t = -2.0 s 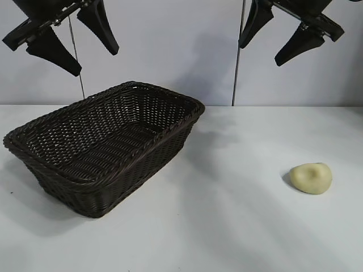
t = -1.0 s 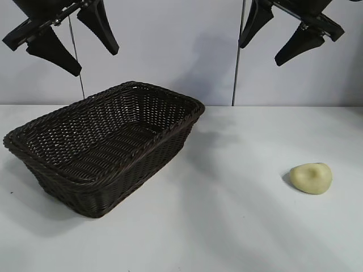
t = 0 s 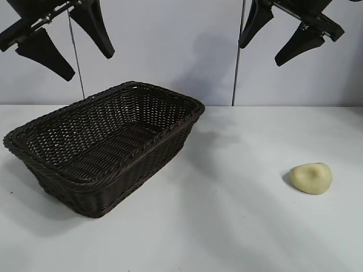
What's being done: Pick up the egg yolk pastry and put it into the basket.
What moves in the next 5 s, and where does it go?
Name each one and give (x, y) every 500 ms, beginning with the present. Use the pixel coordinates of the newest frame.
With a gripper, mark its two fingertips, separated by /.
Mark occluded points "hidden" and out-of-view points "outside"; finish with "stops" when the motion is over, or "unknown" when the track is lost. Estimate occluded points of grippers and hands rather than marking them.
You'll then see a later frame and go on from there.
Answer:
dark wicker basket: (103, 146) (103, 146) (103, 146) (103, 146) (103, 146) (110, 145) (136, 138) (156, 129) (164, 143) (170, 154) (171, 158)
left gripper: (70, 79)/(110, 57) (16, 99)/(67, 78) (6, 152)/(58, 118) (12, 167)/(55, 136) (18, 182)/(53, 155) (37, 174)/(44, 163) (52, 152)/(61, 146) (65, 127)/(77, 122) (82, 132)/(91, 128) (93, 139)/(101, 136) (80, 128)/(108, 119)

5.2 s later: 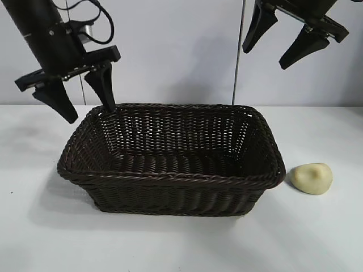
pale yellow egg yolk pastry: (311, 178) (311, 178) (311, 178) (311, 178) (311, 178) (311, 178) (311, 177) (311, 176) (308, 170) (290, 140) (271, 110)
left gripper: (73, 121)/(111, 110) (77, 105)/(115, 89) (80, 88)/(118, 67) (81, 84)/(119, 62) stops
right gripper: (246, 52)/(282, 67) (246, 52)/(283, 68) (246, 52)/(283, 68) (263, 70)/(302, 81) (287, 94)/(328, 98) (289, 134)/(330, 136) (295, 148)/(327, 146) (302, 160)/(324, 155) (305, 165)/(318, 158) (287, 135)/(300, 129) (269, 105)/(282, 99)

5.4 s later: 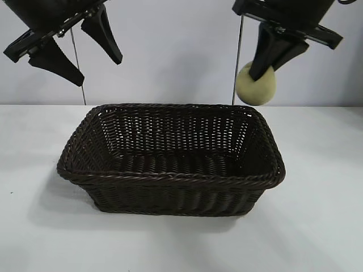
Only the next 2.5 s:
pale yellow egg yolk pastry: (255, 84) (217, 125) (185, 161) stops
right gripper: (254, 79)/(267, 74) (213, 106)/(230, 104) (180, 123)/(204, 125) (194, 92)/(233, 99) (243, 69)/(280, 78) (243, 69)/(280, 79)

